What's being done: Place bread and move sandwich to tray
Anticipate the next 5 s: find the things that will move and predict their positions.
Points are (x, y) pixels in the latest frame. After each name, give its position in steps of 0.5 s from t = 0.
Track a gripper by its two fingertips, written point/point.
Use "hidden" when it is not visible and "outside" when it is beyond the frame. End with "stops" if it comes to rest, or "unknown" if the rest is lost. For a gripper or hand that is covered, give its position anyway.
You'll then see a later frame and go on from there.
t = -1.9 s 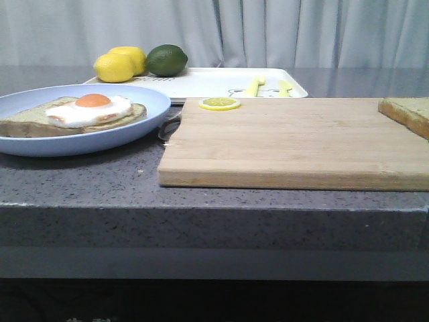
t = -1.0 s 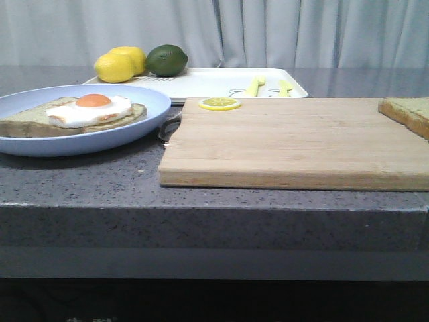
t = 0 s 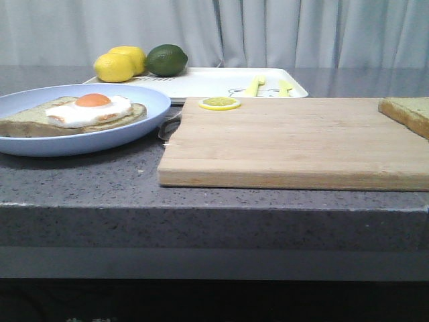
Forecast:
plain bread slice: (426, 115) (426, 115) (426, 115) (426, 115) (426, 115) (426, 115) (426, 115) (425, 115) (421, 116) (280, 44) (138, 14)

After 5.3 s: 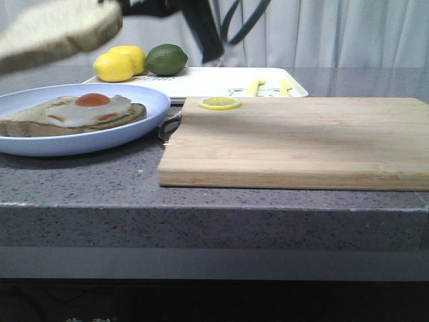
plain bread slice: (54, 36) (62, 87) (63, 93) (63, 94) (63, 94) (63, 94) (63, 94) (63, 94) (63, 94) (79, 70) (99, 40)
light blue plate: (70, 120) (69, 121) (68, 121) (68, 121) (68, 121) (68, 121) (68, 121) (68, 121) (68, 121) (85, 95) (105, 64)
toasted bread slice: (68, 119) (68, 120) (68, 120) (68, 120) (68, 120) (68, 120) (68, 120) (68, 120) (68, 120) (85, 96) (106, 66)
fried egg: (89, 111) (87, 112) (87, 113) (87, 113) (87, 113) (87, 113) (87, 113) (87, 113) (87, 113) (103, 89) (123, 60)
robot's left gripper: outside outside outside outside outside outside outside outside outside/(8, 128) outside/(2, 126) outside
robot's right gripper: (111, 10)/(117, 21) (120, 71)/(128, 83) (133, 57)/(148, 83) (250, 16)/(255, 20) outside outside outside outside stops

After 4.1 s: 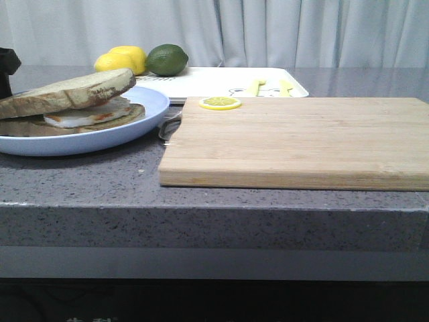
plain bread slice: (63, 94) (83, 64) (103, 34) (122, 4) (174, 38) (180, 51) (182, 57) (184, 62) stops
light blue plate: (68, 121) (88, 89) (108, 58) (128, 26) (177, 53) (182, 63) (184, 72) (187, 79) stops
toasted bread slice: (68, 120) (89, 90) (110, 60) (130, 30) (178, 62) (182, 73) (184, 76) (187, 78) stops
fried egg: (87, 113) (107, 83) (126, 54) (146, 25) (189, 57) (194, 69) (196, 72) (199, 74) stops
robot's left gripper: outside/(8, 129) outside outside (74, 4)/(75, 3) (139, 42)/(140, 41) (142, 60)/(143, 59) (137, 69)/(148, 63) (132, 32)/(141, 26) outside (79, 47)/(79, 47) outside

